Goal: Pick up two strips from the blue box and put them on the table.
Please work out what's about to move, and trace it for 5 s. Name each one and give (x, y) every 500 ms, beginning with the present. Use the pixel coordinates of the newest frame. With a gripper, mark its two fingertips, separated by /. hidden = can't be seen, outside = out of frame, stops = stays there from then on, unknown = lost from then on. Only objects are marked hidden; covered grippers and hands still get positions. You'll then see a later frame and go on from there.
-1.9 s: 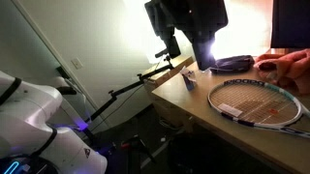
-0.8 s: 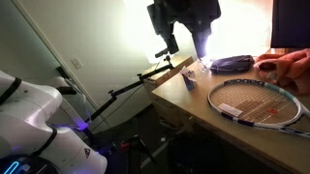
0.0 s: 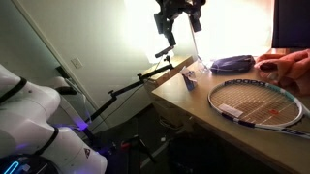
gripper: (198, 33)/(174, 46) (192, 41)/(172, 54) (196, 36)/(175, 50) (197, 35)/(176, 49) (197, 35)/(176, 49) (196, 32)/(175, 46) (199, 29)/(180, 41) (202, 36)/(184, 46) (202, 44)/(185, 53) (204, 43)/(187, 51) (205, 39)/(189, 48)

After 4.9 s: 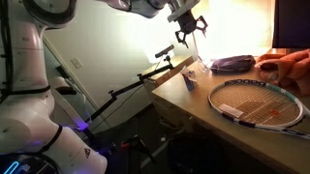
gripper: (205, 39)/(189, 48) (206, 39)/(190, 48) (205, 43)/(191, 53) (197, 51)/(183, 59) (194, 52)/(180, 61) (194, 52)/(180, 61) (197, 55)/(183, 63) (197, 59)/(184, 66) (197, 60)/(184, 67) (196, 61)/(183, 67) (198, 64)/(184, 70)

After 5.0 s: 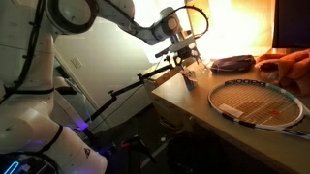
blue box: (189, 80) (189, 80) (189, 81) (189, 81) (189, 81) (189, 81) (189, 81) (190, 81) (192, 79) (194, 77) (200, 76)
white paper-wrapped strip: (190, 77) (190, 78) (190, 78) (190, 78) (190, 78) (189, 78) (189, 78) (190, 78) (191, 73) (192, 69) (191, 58)
gripper: (198, 64)/(184, 70) (197, 65)/(184, 71) (197, 65)/(184, 71) (197, 66)/(183, 71) (196, 67)/(183, 72) (196, 68)/(183, 73) (196, 69)/(184, 74) (193, 71)/(189, 73) (192, 71)/(192, 71) (190, 63)/(190, 64) (187, 53)/(186, 53)

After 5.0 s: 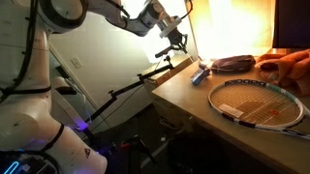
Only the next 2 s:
white paper-wrapped strip: (191, 58) (195, 57) (198, 67) (201, 78) (204, 89)
gripper: (187, 53)/(186, 53) (189, 51)/(189, 51) (198, 58)/(198, 58) (198, 62)/(198, 62) (201, 61)/(194, 64)

